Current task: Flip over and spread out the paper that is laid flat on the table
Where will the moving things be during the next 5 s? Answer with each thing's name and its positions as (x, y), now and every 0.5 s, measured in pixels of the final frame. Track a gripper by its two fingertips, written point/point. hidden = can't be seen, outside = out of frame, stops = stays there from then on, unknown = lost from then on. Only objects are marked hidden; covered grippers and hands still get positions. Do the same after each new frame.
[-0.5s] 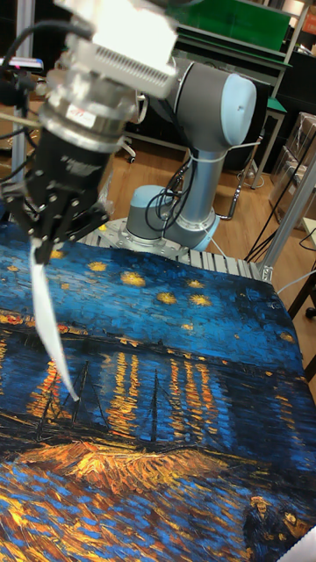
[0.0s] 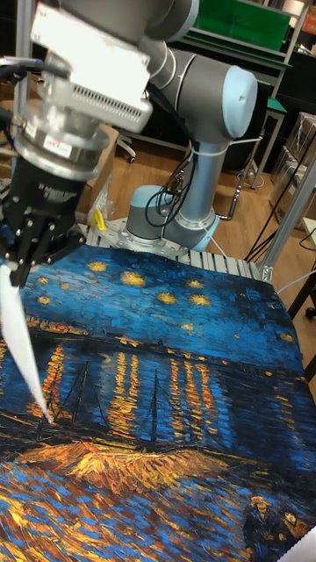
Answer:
white sheet of paper: (18, 339) (24, 340) (29, 341) (23, 341) (14, 341) (19, 346) (43, 361) (61, 362) (75, 366) (82, 371) (89, 377)
black two-finger gripper: (14, 285)/(21, 286) (30, 292)/(37, 294) (46, 299)/(53, 301) (38, 294)/(45, 295) (24, 285)/(31, 287) (37, 290)/(43, 291) (90, 315)/(95, 316) (115, 321)/(120, 322) (134, 328)/(139, 329) (143, 336)/(148, 337) (152, 344)/(158, 345)

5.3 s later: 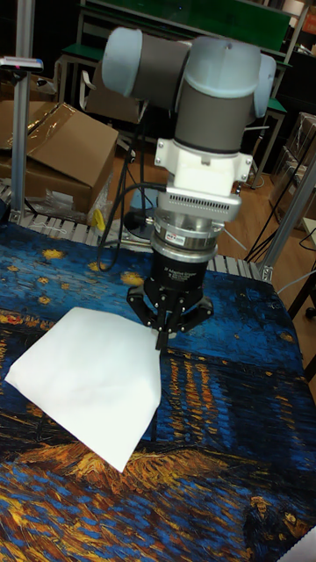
white sheet of paper: (94, 380) (93, 392) (92, 397) (92, 401) (93, 401) (93, 400) (92, 410) (90, 420) (89, 428) stops
black two-finger gripper: (158, 349)/(163, 350) (157, 364)/(162, 365) (155, 371)/(161, 372) (154, 375)/(159, 376) (157, 376)/(162, 377) (161, 377)/(166, 378) (152, 370)/(157, 371) (144, 362)/(149, 363) (132, 356)/(137, 358) (108, 358)/(113, 360) (84, 360)/(90, 361)

